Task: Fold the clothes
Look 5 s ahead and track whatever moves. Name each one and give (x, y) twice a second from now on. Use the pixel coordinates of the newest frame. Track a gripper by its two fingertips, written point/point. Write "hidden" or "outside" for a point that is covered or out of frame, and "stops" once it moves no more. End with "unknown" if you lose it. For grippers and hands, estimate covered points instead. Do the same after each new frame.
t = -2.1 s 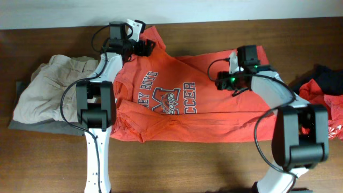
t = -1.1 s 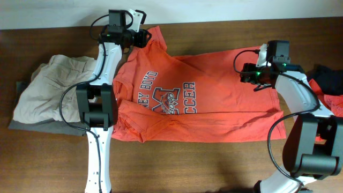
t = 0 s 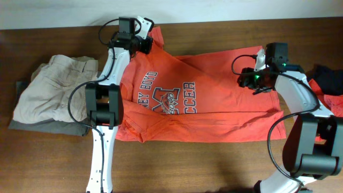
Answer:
robot's left gripper: (150, 39)/(151, 39) (149, 33)/(149, 33) (148, 46)/(148, 46) (153, 34)/(153, 34) (155, 34)/(156, 35) (155, 36)/(156, 36) (155, 36)/(156, 37) (155, 38)/(156, 39) (154, 41)/(156, 41) stops
robot's right gripper: (238, 81)/(251, 84) (239, 81)/(251, 84) (239, 80)/(251, 83) (236, 72)/(248, 74) (258, 56)/(273, 61) (258, 53)/(271, 58) (255, 54)/(265, 57) (255, 54)/(258, 55) (265, 43)/(272, 46) (263, 45)/(276, 48) (258, 52)/(270, 56)

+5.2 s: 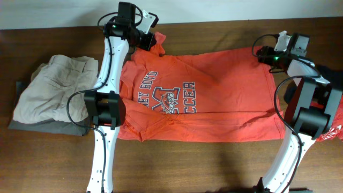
red soccer T-shirt: (196, 96) (196, 96) (196, 97) (196, 99) (194, 100) (193, 100) (194, 100) (196, 101) (196, 104) (196, 107) (196, 109)
robot's left gripper: (154, 41)/(156, 42) (154, 41)/(156, 42) (153, 44)/(155, 45) (150, 58)/(153, 59) (146, 67)/(153, 68) (144, 42)/(159, 48) (149, 49)/(149, 49) (146, 60)/(146, 60) (143, 74)/(143, 74) (140, 74)/(145, 75) (151, 63)/(163, 67)
robot's right gripper: (257, 53)/(267, 56) (255, 56)/(258, 57) (261, 55)/(261, 55) (264, 66)/(264, 66) (265, 76)/(265, 76) (260, 76)/(260, 76) (261, 76)/(261, 76) (264, 68)/(264, 68) (263, 79)/(263, 79) (268, 84)/(273, 85) (257, 75)/(272, 77)

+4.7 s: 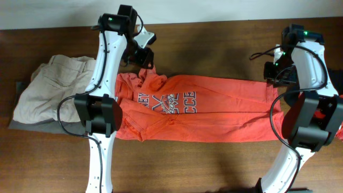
robot's left gripper: (143, 63)/(154, 67) (158, 65)/(169, 70) (156, 65)/(167, 69) (155, 65)/(166, 69) (155, 65)/(166, 69) (153, 64)/(165, 69) (153, 64)/(164, 69) (152, 64)/(164, 68) (146, 47)/(164, 55) (146, 48)/(164, 56) (146, 45)/(164, 53)
robot's right gripper: (267, 85)/(273, 86) (253, 73)/(267, 74) (249, 79)/(261, 79) (248, 81)/(260, 80) (251, 88)/(254, 87) (256, 80)/(258, 80) (255, 85)/(263, 86) (278, 84)/(290, 89) (260, 82)/(269, 86) (261, 82)/(270, 86) (267, 84)/(275, 88)

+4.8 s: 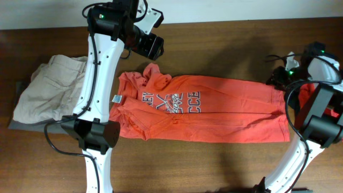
robot's left gripper: (146, 46)/(164, 54) (145, 43)/(164, 52) (147, 57)/(161, 68) (138, 63)/(150, 73) (151, 70)/(151, 70) (147, 50)/(147, 50) (155, 55)/(155, 55) (156, 58)/(156, 58) (149, 83)/(149, 83) (146, 107)/(153, 111) (143, 81)/(153, 86)
robot's right gripper: (267, 84)/(275, 88) (261, 78)/(268, 83) (254, 60)/(263, 64) (243, 62)/(252, 65) stops

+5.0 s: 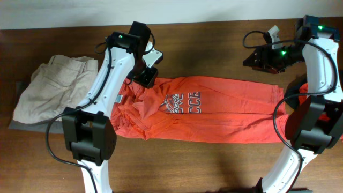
robot's left gripper: (143, 81)/(153, 86) (149, 90)/(156, 94) (145, 83)/(155, 89) (158, 100)/(158, 100) (183, 114)/(187, 116) (163, 101)/(171, 105) (140, 94)/(151, 95) (146, 97)/(146, 97) (126, 79)/(126, 79) (122, 80)/(122, 80) (122, 80)/(122, 80)
robot's right gripper: (243, 64)/(252, 67) (243, 64)/(252, 68) (243, 64)/(252, 68) (243, 64)/(252, 68) (243, 64)/(252, 68) (244, 65)/(253, 69) (245, 66)/(255, 70) (246, 66)/(255, 69) (246, 66)/(255, 70) (258, 70)/(275, 76) (273, 79)/(291, 86)

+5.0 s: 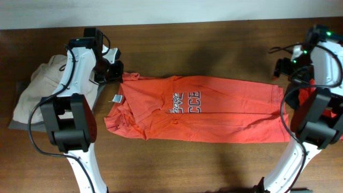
robot's left gripper: (122, 80)/(122, 80) (122, 80)/(122, 80) (122, 81)/(122, 81) (122, 81)/(122, 81) (122, 81)/(122, 81) (118, 85)/(125, 83) (125, 63)/(138, 64) (156, 73)/(156, 73) (149, 82)/(149, 82) (143, 81)/(143, 81) (140, 86)/(143, 87)
robot's right gripper: (273, 79)/(291, 86) (270, 85)/(282, 91) (267, 87)/(274, 91) (280, 72)/(281, 73) (280, 72)/(284, 74) (263, 71)/(273, 77) (248, 67)/(256, 72) (218, 61)/(221, 62) (209, 82)/(209, 83) (214, 90)/(215, 90) (187, 77)/(199, 73)

